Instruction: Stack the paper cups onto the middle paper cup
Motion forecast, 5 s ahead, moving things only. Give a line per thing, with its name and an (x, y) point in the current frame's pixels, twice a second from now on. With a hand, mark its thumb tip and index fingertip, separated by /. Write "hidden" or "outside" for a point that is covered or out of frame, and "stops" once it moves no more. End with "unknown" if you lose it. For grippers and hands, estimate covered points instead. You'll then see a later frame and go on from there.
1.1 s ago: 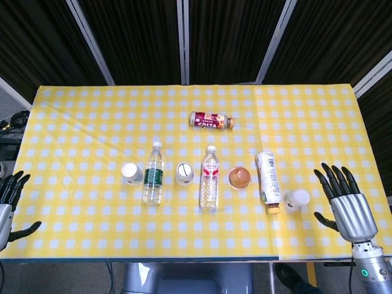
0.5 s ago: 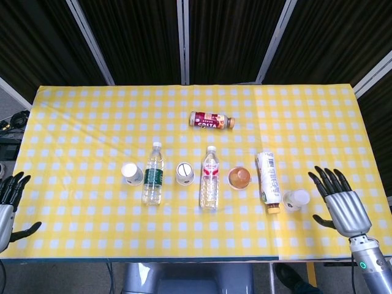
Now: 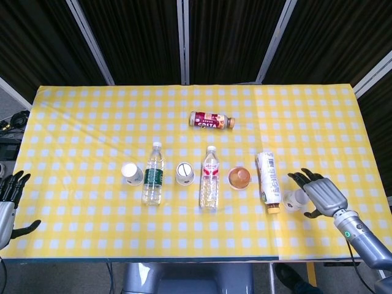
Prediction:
white paper cup: (296, 200) (296, 200) (294, 196) (274, 170) (213, 167) (186, 169) (183, 170) stops
left robot hand: (40, 221)/(30, 175) (41, 221)/(31, 175) (41, 221)/(31, 175) (42, 219)/(32, 172) (39, 217)/(28, 171) (40, 217)/(29, 170) (39, 216)/(28, 170) (41, 215)/(31, 168) (56, 205)/(54, 160) (91, 190)/(102, 151) (119, 184)/(131, 159)
right robot hand: (305, 214)/(288, 175) (303, 213)/(292, 186) (299, 204)/(292, 186) (281, 178)/(274, 159) (220, 173)/(210, 156) (193, 175)/(181, 158) (192, 176)/(175, 154) (209, 180)/(183, 146) (262, 182)/(240, 145) (303, 207)/(297, 166) (304, 207)/(300, 166)

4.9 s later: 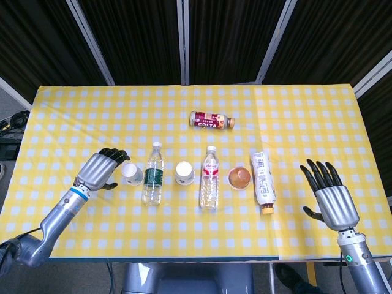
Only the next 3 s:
white paper cup: (132, 174) (134, 173) (137, 168) (161, 163) (180, 165) (183, 169) (184, 171)
left robot hand: (116, 184)/(129, 159) (128, 181)/(137, 161) (132, 176)/(139, 158) (157, 171)/(164, 153) (176, 173)/(184, 154) (179, 178)/(192, 154) (168, 168)/(184, 127)
right robot hand: (304, 208)/(300, 166) (305, 206)/(302, 165) (305, 206)/(303, 164) (308, 204)/(308, 162) (312, 203)/(313, 160) stops

